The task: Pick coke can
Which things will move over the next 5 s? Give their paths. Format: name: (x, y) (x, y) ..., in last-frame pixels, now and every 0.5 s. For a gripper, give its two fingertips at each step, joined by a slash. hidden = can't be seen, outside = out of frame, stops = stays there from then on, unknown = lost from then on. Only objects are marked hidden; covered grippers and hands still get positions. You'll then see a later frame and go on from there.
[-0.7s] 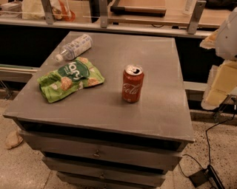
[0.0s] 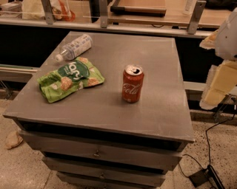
red Coca-Cola can: (133, 84) (133, 84) (133, 84) (133, 84) (133, 84) (133, 84) (133, 84) (133, 84) (133, 84) (131, 83) (132, 78)
robot gripper: (204, 107)/(200, 45) (188, 109)/(196, 54) (163, 104)/(181, 56) (147, 103)/(169, 56) (132, 106)/(154, 61) (131, 105)/(155, 61) (129, 102)/(150, 63) (126, 96)/(142, 67) (123, 91)/(135, 71) (124, 88)/(131, 73) (124, 82)/(133, 68)

